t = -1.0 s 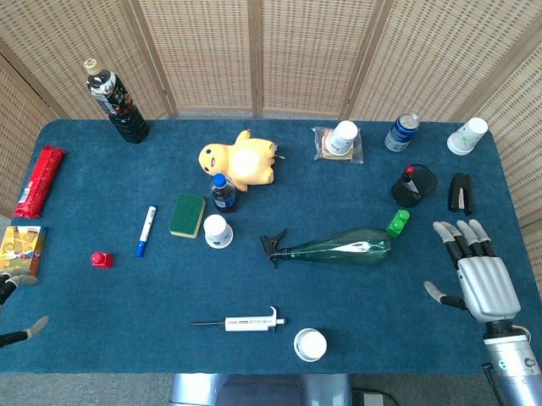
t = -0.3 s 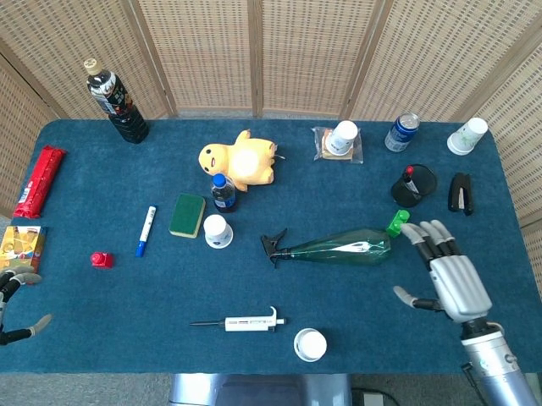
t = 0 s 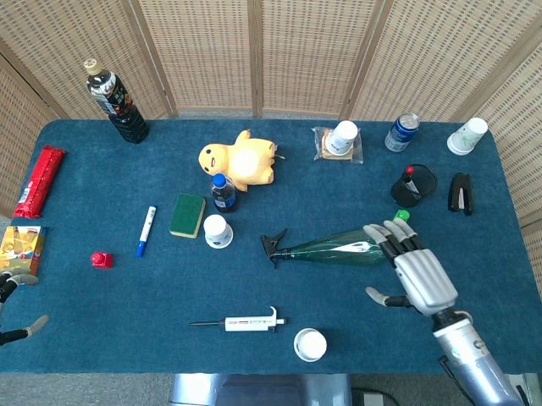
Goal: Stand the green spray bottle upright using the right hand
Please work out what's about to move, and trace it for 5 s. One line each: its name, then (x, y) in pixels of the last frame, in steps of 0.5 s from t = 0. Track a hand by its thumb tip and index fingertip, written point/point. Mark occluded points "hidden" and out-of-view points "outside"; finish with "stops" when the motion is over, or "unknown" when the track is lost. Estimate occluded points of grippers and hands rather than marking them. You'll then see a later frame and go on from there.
green spray bottle: (337, 248) (337, 248) (337, 248) (337, 248) (338, 249) (339, 254) (335, 253) (317, 233) (333, 215) (352, 211) (358, 218)
right hand: (368, 290)/(365, 228) (327, 272)/(315, 218) (305, 272)/(288, 223) (309, 265)/(295, 227) (310, 265)/(302, 238) (307, 267)/(301, 241) (303, 265)/(296, 235) (296, 242)/(299, 211) (322, 214)/(338, 184) (345, 210)/(364, 180) (351, 220)/(366, 191)

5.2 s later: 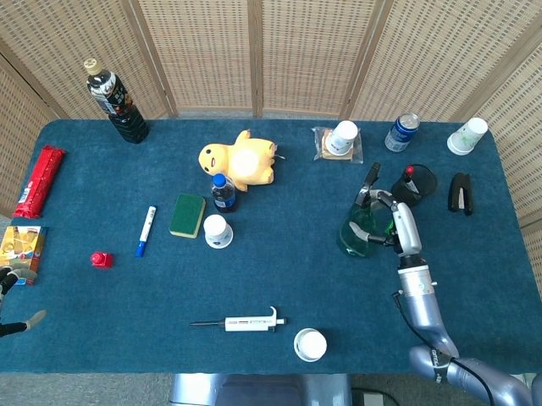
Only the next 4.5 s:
left hand: (45, 312)/(36, 275) (47, 312)/(37, 275) (47, 312)/(38, 275) (48, 312)/(39, 275) (49, 312)/(41, 275) (51, 311)/(42, 274) (54, 310)/(46, 273) (56, 311)/(47, 273) (51, 317)/(40, 280) (48, 329)/(37, 292)
right hand: (351, 223)/(365, 195) (353, 228)/(367, 196) (355, 230)/(361, 199) (354, 232)/(360, 196) (357, 233)/(361, 196) (362, 233)/(367, 195) (381, 235)/(387, 199) (415, 240)/(422, 206) (455, 255)/(460, 224) (485, 277)/(491, 247)

